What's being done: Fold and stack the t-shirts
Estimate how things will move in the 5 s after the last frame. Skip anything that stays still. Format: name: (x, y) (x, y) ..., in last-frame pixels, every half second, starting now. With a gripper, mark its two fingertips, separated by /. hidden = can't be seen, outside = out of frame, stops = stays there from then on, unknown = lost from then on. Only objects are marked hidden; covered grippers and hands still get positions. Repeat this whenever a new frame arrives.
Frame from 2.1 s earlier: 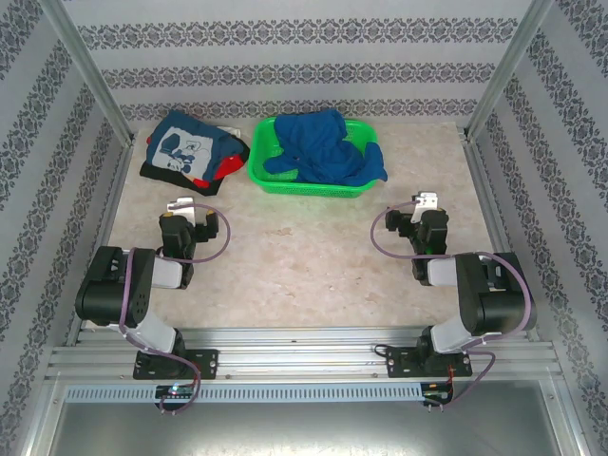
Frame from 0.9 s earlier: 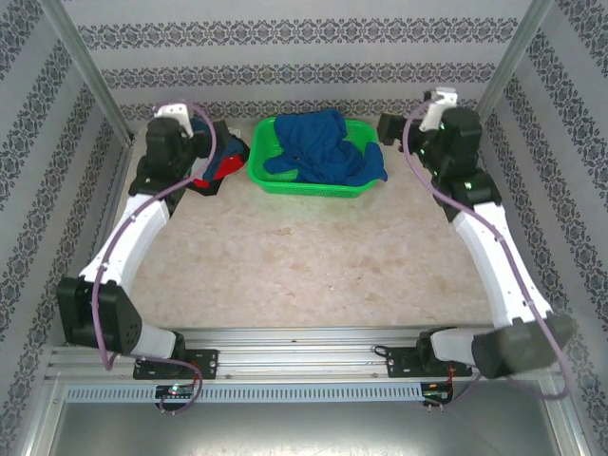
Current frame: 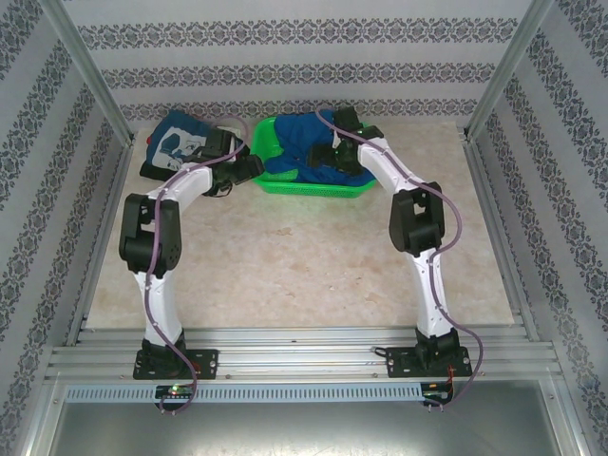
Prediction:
blue t-shirt: (324, 152) (321, 152) (337, 157) (366, 171) (270, 243) (281, 232) (312, 213) (322, 209) (325, 208) (318, 202) (301, 206)
green plastic basket: (313, 157) (313, 158) (327, 159) (377, 171) (396, 170) (396, 168) (423, 160) (431, 157) stops
robot's left gripper: (236, 180)/(258, 170) (252, 179)/(263, 174) (266, 171)/(271, 168) (311, 157)/(327, 149) (209, 123)/(225, 100) (224, 135)/(249, 122) (230, 230)/(258, 220) (242, 222)/(270, 214) (261, 215)/(283, 213) (278, 215)/(278, 215) (274, 190)/(274, 190)
robot's right gripper: (314, 164)/(342, 170) (324, 173)/(336, 176) (345, 127)/(347, 128) (334, 115)/(335, 115) (287, 169)/(288, 169) (313, 168)/(314, 168) (359, 156)/(360, 156) (374, 161)/(376, 161) (328, 161)/(349, 159) (341, 170)/(373, 175) (330, 228)/(357, 240)

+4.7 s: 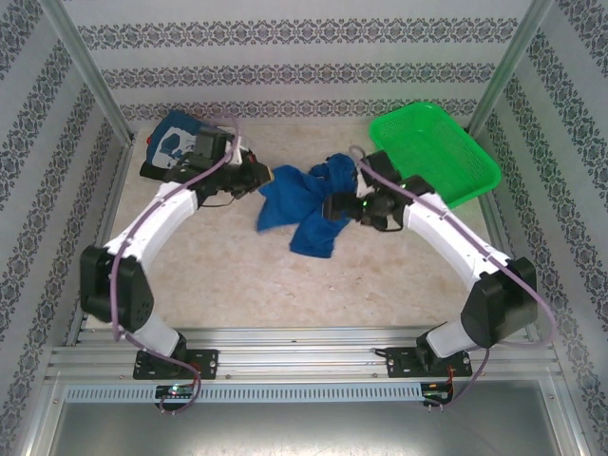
blue t-shirt: (310, 199) (295, 211) (282, 220) (279, 220) (289, 219) (278, 234) (266, 244) stops
robot's left gripper: (272, 179)/(272, 179) (272, 197)/(272, 196) (253, 208)/(253, 208) (236, 219)/(236, 219) (235, 242)/(235, 242) (227, 268)/(234, 262) (184, 231)/(204, 217) (251, 232)/(273, 236) (293, 261)/(305, 273) (298, 261)/(314, 267) (295, 263)/(310, 263)
robot's right gripper: (330, 213)/(361, 219) (310, 205)/(333, 216) (297, 213)/(312, 218) (316, 215)/(317, 215) (344, 162)/(345, 162) (280, 184)/(280, 184) (233, 209)/(253, 213) (322, 192)/(348, 205) (342, 218)/(368, 232) (348, 222)/(372, 235) (351, 221)/(375, 233)

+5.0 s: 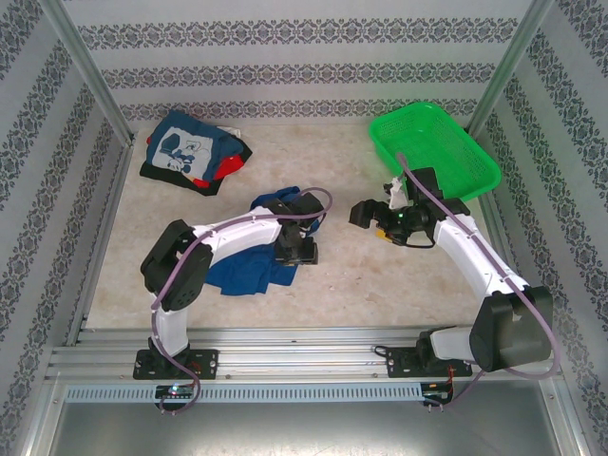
blue t-shirt: (265, 243) (265, 243) (265, 243) (263, 235) (261, 227) (260, 229) (259, 230) (258, 230) (258, 223) (257, 223) (258, 229)
robot's left gripper: (295, 263)/(310, 262) (296, 264)/(304, 263) (300, 240)/(300, 240) (238, 169)/(238, 169) (197, 172)/(197, 171) (192, 175)/(192, 175) (190, 180)/(190, 180) (189, 182)/(189, 182) (185, 184)/(186, 183) (187, 176)/(187, 176) (195, 194)/(195, 194)
robot's right gripper: (351, 221)/(375, 233) (351, 226)/(374, 239) (330, 241)/(352, 251) (267, 268)/(289, 268) (218, 296)/(238, 287) (213, 301)/(230, 291) (222, 298)/(238, 287) (219, 297)/(233, 287) (245, 277)/(246, 276) (272, 268)/(276, 266) (268, 295)/(282, 287)

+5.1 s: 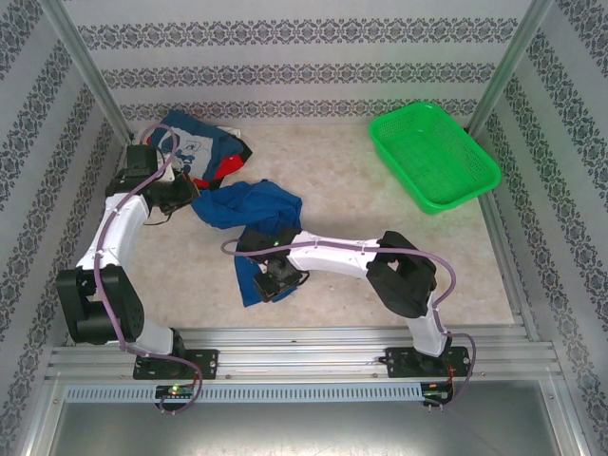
robot's left gripper: (196, 194)/(196, 194) (198, 199)/(198, 199) (198, 202)/(198, 202) (197, 203)/(198, 202) (197, 201)/(197, 201) (197, 197)/(198, 197) (198, 189)/(198, 189) (209, 207)/(209, 207) stops
robot's right gripper: (268, 295)/(282, 286) (270, 301)/(283, 293) (276, 303)/(285, 297) (282, 295)/(283, 295) (285, 283)/(286, 283) (303, 269)/(304, 268) (320, 253)/(320, 253) (327, 289)/(328, 289) (318, 287)/(334, 286) (308, 288)/(324, 284) (309, 291)/(322, 285)

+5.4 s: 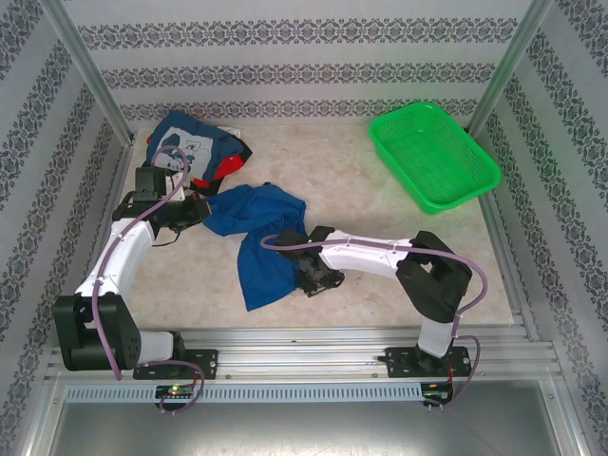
blue t-shirt: (263, 238) (263, 238) (274, 236) (291, 207) (291, 161) (287, 149) (301, 138) (286, 78) (265, 104) (280, 185) (291, 239)
robot's left gripper: (209, 211)/(209, 211) (208, 209)/(208, 209) (201, 169)/(201, 169) (194, 122)/(195, 122) (152, 23)/(152, 23) (154, 19)/(154, 19) (195, 15)/(195, 15) outside (131, 8)/(131, 8) (191, 220)/(191, 220) (184, 284)/(184, 284)
robot's right gripper: (315, 290)/(323, 287) (322, 278)/(323, 278) (347, 243)/(348, 243) (379, 204)/(379, 204) (442, 99)/(443, 99) (433, 83)/(434, 83) (403, 43)/(403, 43) outside (431, 65)/(432, 65) (395, 248)/(395, 248) (405, 286)/(405, 286)

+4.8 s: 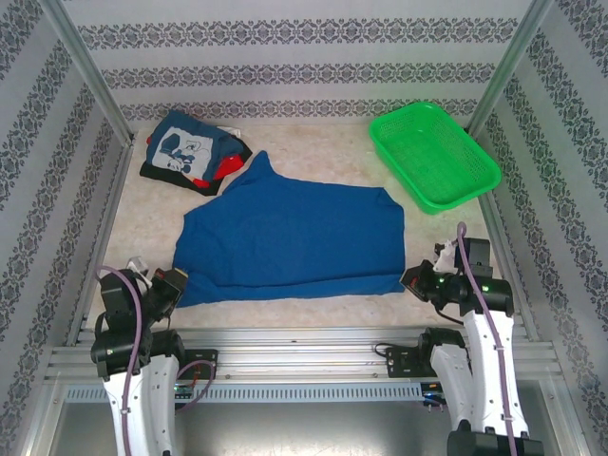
robot's left gripper: (184, 274)/(184, 274) (181, 267)/(181, 267) (192, 227)/(192, 227) (192, 216)/(192, 216) (197, 214)/(197, 214) (186, 203)/(209, 185) (188, 275)/(204, 258) (181, 271)/(193, 258) (184, 277)/(190, 271) (175, 277)/(176, 277) (158, 281)/(170, 268)
robot's right gripper: (402, 280)/(402, 280) (405, 283)/(406, 283) (398, 268)/(399, 268) (397, 254)/(397, 254) (397, 254)/(398, 254) (390, 234)/(409, 244) (389, 263)/(413, 279) (386, 271)/(407, 286) (385, 275)/(401, 287) (394, 285)/(396, 287) (388, 279)/(405, 290)

